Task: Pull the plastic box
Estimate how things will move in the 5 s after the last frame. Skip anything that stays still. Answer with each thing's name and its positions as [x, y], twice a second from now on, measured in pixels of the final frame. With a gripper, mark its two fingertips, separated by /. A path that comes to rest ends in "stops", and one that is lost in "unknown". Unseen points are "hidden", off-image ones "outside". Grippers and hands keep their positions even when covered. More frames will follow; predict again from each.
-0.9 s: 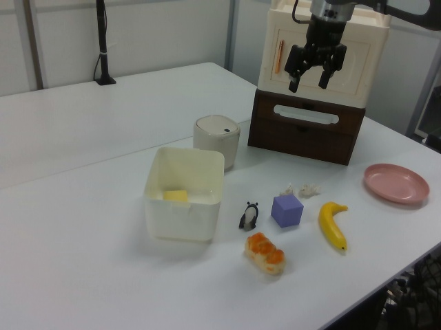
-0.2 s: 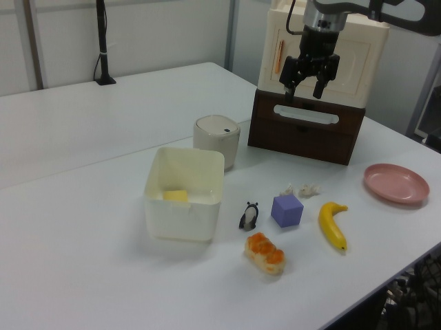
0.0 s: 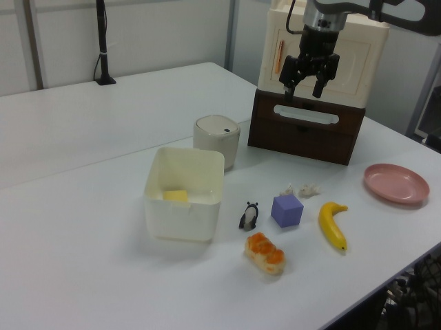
white plastic box: [185, 193] [185, 193] [185, 193] [185, 193] [185, 193] [185, 193] [185, 193] [190, 194] [205, 195] [218, 196] [220, 196]
yellow block: [175, 199] [175, 199] [175, 199] [175, 199] [175, 199] [175, 199] [175, 199] [179, 199] [194, 201] [206, 201] [208, 201]
gripper: [316, 97]/[289, 102] [312, 98]/[286, 102] [292, 102]/[271, 110] [243, 115]/[233, 130] [212, 139]/[206, 158] [210, 148]/[207, 168] [210, 166]/[208, 187] [219, 178]/[219, 199] [237, 173]/[239, 195] [250, 173]/[253, 194] [245, 158]/[236, 178]

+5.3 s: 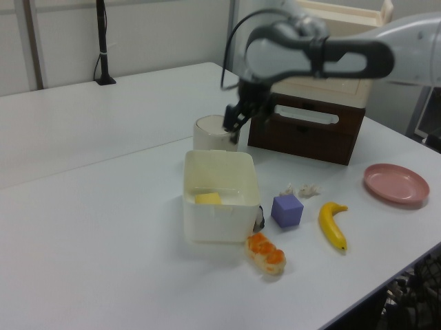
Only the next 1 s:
gripper: [258, 132]/[233, 143] [310, 99]/[279, 105] [314, 100]/[283, 104]

